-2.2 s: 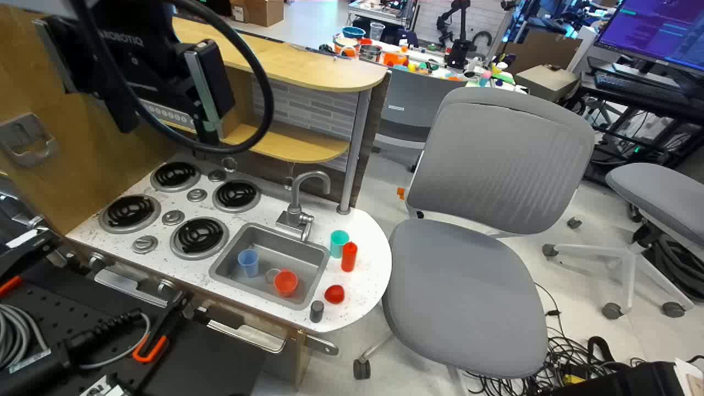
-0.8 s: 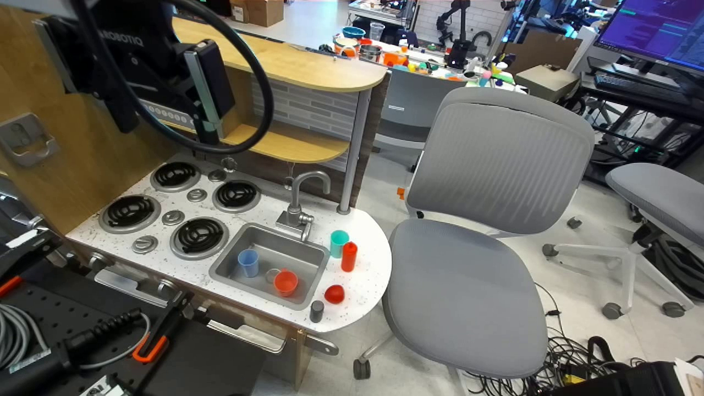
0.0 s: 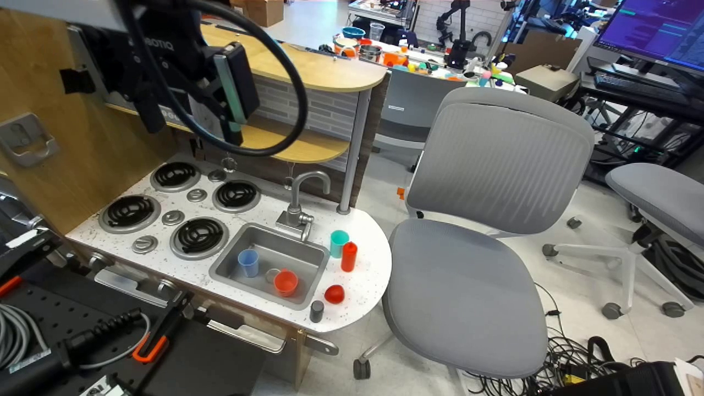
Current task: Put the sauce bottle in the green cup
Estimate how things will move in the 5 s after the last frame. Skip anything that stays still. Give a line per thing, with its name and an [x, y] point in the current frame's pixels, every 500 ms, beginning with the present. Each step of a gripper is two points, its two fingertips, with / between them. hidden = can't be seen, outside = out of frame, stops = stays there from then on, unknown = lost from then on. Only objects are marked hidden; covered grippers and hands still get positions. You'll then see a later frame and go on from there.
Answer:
gripper: [238, 146]/[166, 131] [329, 159]/[262, 151] [388, 179]/[333, 171] [421, 192]/[372, 187] [405, 209]/[362, 204] [397, 227]/[355, 223] [390, 237]/[350, 233] [375, 244]/[336, 241] [372, 252]/[334, 251] [370, 253]/[334, 252] [365, 255]/[336, 255]

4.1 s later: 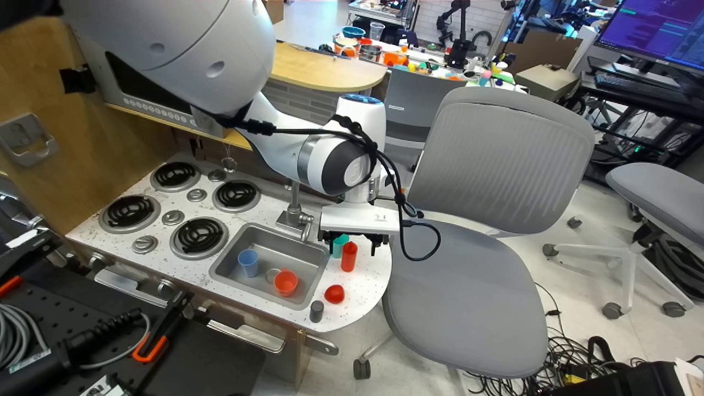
red sauce bottle: [349, 256] [350, 254] [352, 252] [354, 248] [357, 233] [359, 218] [356, 213] [347, 217] [340, 221] [341, 225] [341, 227]
gripper: [372, 253]/[334, 251] [370, 254]/[333, 253] [362, 254]/[339, 254] [366, 245]/[351, 245] [386, 229]/[371, 229] [373, 218]/[358, 216] [361, 211]/[346, 207] [352, 217]/[337, 214] [349, 220]/[334, 217] [349, 224]/[334, 220] [350, 226]/[335, 223]

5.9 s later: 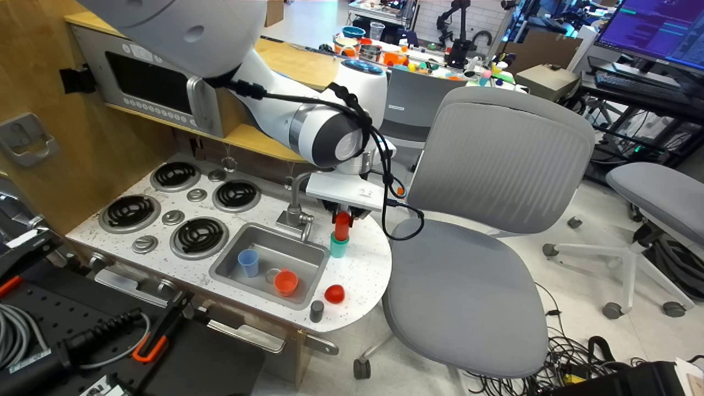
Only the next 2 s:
gripper: [351, 225]/[336, 222] [352, 226]/[338, 223] [361, 227]/[334, 220] [387, 237]/[350, 225] [419, 254]/[376, 239]

